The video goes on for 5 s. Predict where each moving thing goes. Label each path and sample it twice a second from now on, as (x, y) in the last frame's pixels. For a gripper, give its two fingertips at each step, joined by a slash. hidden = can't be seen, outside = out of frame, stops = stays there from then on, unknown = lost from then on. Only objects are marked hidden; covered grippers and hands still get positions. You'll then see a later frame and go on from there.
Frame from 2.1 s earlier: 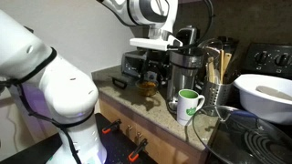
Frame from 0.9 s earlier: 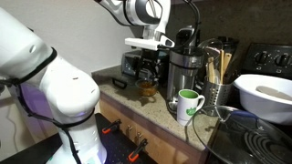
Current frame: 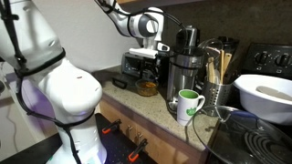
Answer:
glass bowl of orange food: (147, 88) (147, 88) (147, 88) (147, 88) (147, 88) (147, 88) (146, 87) (146, 87) (144, 87) (142, 88) (140, 89)
gripper: (154, 82)/(141, 78) (157, 84)/(145, 81) (160, 85)/(148, 82) (162, 85)/(151, 82) (162, 87)/(152, 83) (159, 88)/(155, 87) (158, 88)/(156, 87) (157, 88)/(156, 87) (155, 84)/(153, 84) (152, 84)/(150, 83) (149, 87)/(147, 86)

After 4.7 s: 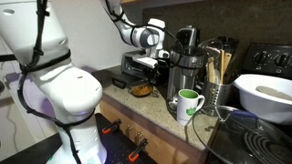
glass bowl of orange food: (141, 88) (140, 89) (140, 90) (143, 90) (145, 88) (144, 83) (142, 77) (138, 73) (133, 70) (130, 69) (128, 70)
gripper: (151, 85)/(149, 84) (148, 87)/(147, 87) (148, 89)/(147, 88) (148, 91)/(147, 90) (149, 88)/(149, 87) (151, 84)/(151, 82) (148, 77)/(147, 76) (143, 73)/(142, 72) (138, 70)/(137, 69) (136, 69)/(135, 68) (134, 71)/(133, 70)

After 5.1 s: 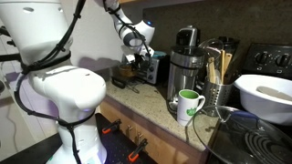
glass bowl of orange food: (128, 70) (130, 72) (132, 72) (133, 70) (134, 69) stops
gripper: (133, 71)/(133, 70) (135, 73)/(134, 72) (137, 72)/(136, 71) (138, 71)/(138, 70) (139, 71)/(139, 70) (140, 70)/(139, 69) (138, 70)/(138, 69) stops

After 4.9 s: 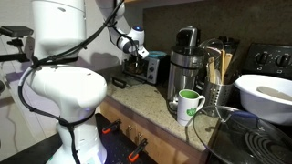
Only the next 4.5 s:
glass bowl of orange food: (134, 68) (135, 68) (136, 68) (138, 69) (139, 69) (140, 69) (142, 68) stops
gripper: (136, 70)/(136, 69) (137, 70)/(136, 69) (138, 69)/(138, 68) (139, 69)/(139, 68) (141, 68)/(141, 67) (142, 68)/(142, 67) (144, 67)/(144, 66) (144, 67)/(144, 66) (143, 71)/(143, 66) (143, 73)/(143, 66)

